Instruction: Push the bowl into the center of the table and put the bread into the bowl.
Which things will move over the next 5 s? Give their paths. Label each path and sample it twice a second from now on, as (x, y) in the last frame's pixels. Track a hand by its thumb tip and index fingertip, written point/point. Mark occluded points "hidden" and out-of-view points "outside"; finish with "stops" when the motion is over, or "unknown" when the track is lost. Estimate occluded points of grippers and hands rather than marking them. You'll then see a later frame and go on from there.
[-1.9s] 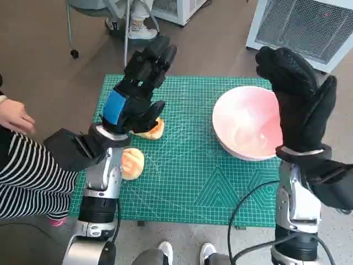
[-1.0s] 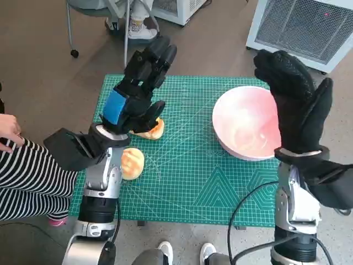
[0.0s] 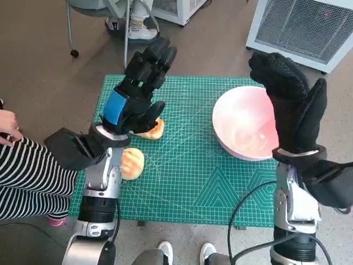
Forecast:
pink bowl: (254, 123) (254, 123) (254, 123) (254, 123) (254, 123) (249, 124) (238, 125) (222, 127) (208, 130) (202, 133) (201, 133)
left robot hand: (163, 103)/(174, 49) (161, 103)/(172, 50) (160, 103)/(170, 51) (158, 102)/(168, 51) (156, 102)/(166, 50) (155, 102)/(166, 50) (153, 102)/(163, 50) (150, 102)/(160, 50) (146, 102)/(155, 51) (146, 103)/(155, 52) (152, 103)/(161, 53)
right robot hand: (322, 81)/(255, 56) (332, 80)/(282, 63) (343, 80)/(309, 71) (352, 80)/(335, 79) (352, 100)/(326, 96) (333, 104)/(306, 100) (313, 100)/(287, 97) (296, 94)/(269, 92) (277, 91)/(251, 89) (275, 87)/(248, 83) (296, 77)/(258, 66)

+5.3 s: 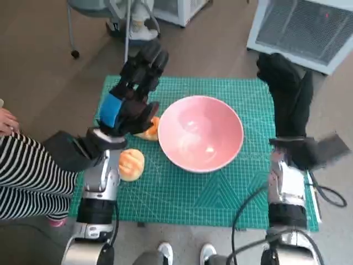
left robot hand: (157, 104)/(165, 54) (165, 100)/(178, 40) (147, 101)/(166, 40) (127, 103)/(152, 42) (124, 111)/(149, 57) (127, 122)/(151, 76) (131, 133)/(152, 96) (135, 136)/(154, 105) (138, 137)/(155, 111) (139, 137)/(155, 115) (137, 137)/(152, 117)
right robot hand: (309, 71)/(264, 56) (323, 84)/(262, 56) (326, 89)/(262, 59) (327, 93)/(262, 62) (329, 96)/(264, 64) (331, 98)/(266, 66) (334, 101)/(269, 67) (334, 103)/(270, 69) (335, 105)/(270, 71) stops

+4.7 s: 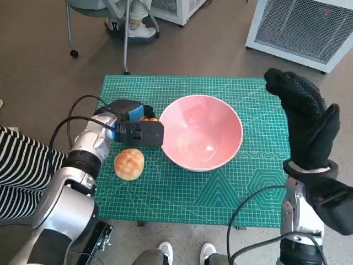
long ridged bread: (143, 126) hidden (132, 119) (133, 68) (164, 82) (194, 114) (199, 130) (193, 141) (195, 144) stops
left robot hand: (138, 137)/(154, 116) (135, 137)/(150, 118) (126, 129)/(140, 109) (121, 84)/(137, 53) (154, 97)/(180, 68) (183, 130)/(211, 103) (188, 142)/(215, 120) (181, 142)/(218, 113) (148, 137)/(183, 95) (125, 141)/(159, 92) (121, 157)/(154, 114)
right robot hand: (335, 106)/(270, 72) (334, 106)/(270, 72) (333, 106)/(269, 72) (334, 105)/(270, 72) (335, 106)/(270, 72) (335, 107)/(271, 73) (338, 109)/(272, 73) (338, 110)/(273, 75) (334, 112)/(270, 77) (331, 113)/(267, 78) (329, 112)/(266, 79)

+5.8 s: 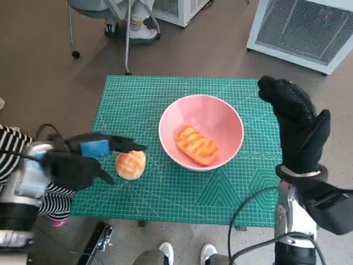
round bread bun: (129, 164) (130, 162) (130, 161) (128, 154) (133, 132) (159, 107) (192, 109) (205, 121) (204, 125) stops
left robot hand: (113, 183)/(146, 148) (120, 178)/(149, 151) (126, 173)/(149, 154) (125, 166)/(145, 150) (130, 146)/(149, 128) (155, 124)/(176, 102) (187, 126)/(211, 105) (199, 137)/(230, 112) (203, 139)/(238, 100) (202, 125)/(225, 67) (193, 108)/(205, 44)
right robot hand: (326, 112)/(264, 79) (326, 112)/(264, 79) (327, 112)/(264, 80) (328, 112)/(265, 80) (330, 111)/(267, 79) (330, 110)/(267, 78) (331, 112)/(269, 79) (335, 114)/(272, 80) (340, 114)/(275, 78) (346, 108)/(279, 72) (349, 92)/(278, 57)

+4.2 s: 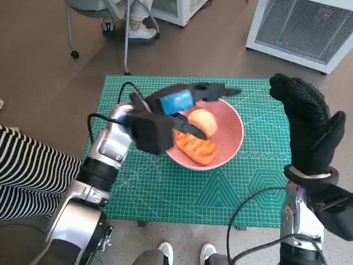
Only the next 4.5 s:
left robot hand: (206, 137)/(240, 91) (200, 116)/(216, 51) (189, 103)/(198, 39) (177, 96)/(189, 31) (169, 94)/(185, 29) (168, 94)/(184, 31) (168, 95)/(184, 34) (167, 96)/(183, 36) (166, 97)/(182, 37) (165, 98)/(180, 39)
right robot hand: (341, 113)/(276, 77) (349, 104)/(281, 68) (349, 84)/(277, 49) (335, 73)/(266, 41) (330, 69)/(261, 39) (329, 69)/(260, 39) (328, 69)/(259, 39) (327, 68)/(259, 39) (326, 66)/(258, 38) (325, 65)/(257, 37)

